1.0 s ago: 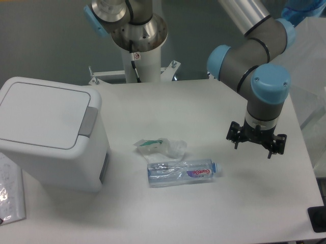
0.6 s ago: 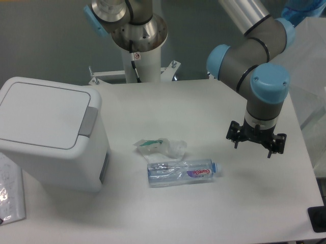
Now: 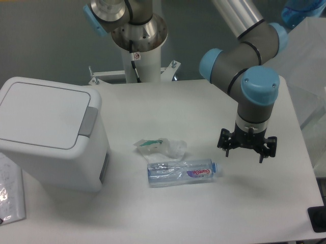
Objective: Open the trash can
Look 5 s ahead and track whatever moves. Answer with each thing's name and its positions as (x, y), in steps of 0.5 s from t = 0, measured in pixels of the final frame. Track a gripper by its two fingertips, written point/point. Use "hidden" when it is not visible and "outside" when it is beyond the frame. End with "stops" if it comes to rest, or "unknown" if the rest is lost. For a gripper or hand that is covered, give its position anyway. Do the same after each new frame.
white trash can lid: (42, 115) (42, 115) (42, 115) (42, 115) (42, 115) (42, 115) (42, 115) (42, 115) (42, 115) (12, 94) (2, 90)
gripper: (261, 160)/(230, 155) (245, 170)/(213, 169) (220, 171)/(183, 170) (160, 167)/(119, 158) (126, 143)/(88, 131) (124, 138)/(87, 124) (135, 134)/(98, 124) (134, 134)/(97, 124) (130, 136)/(95, 126) stops

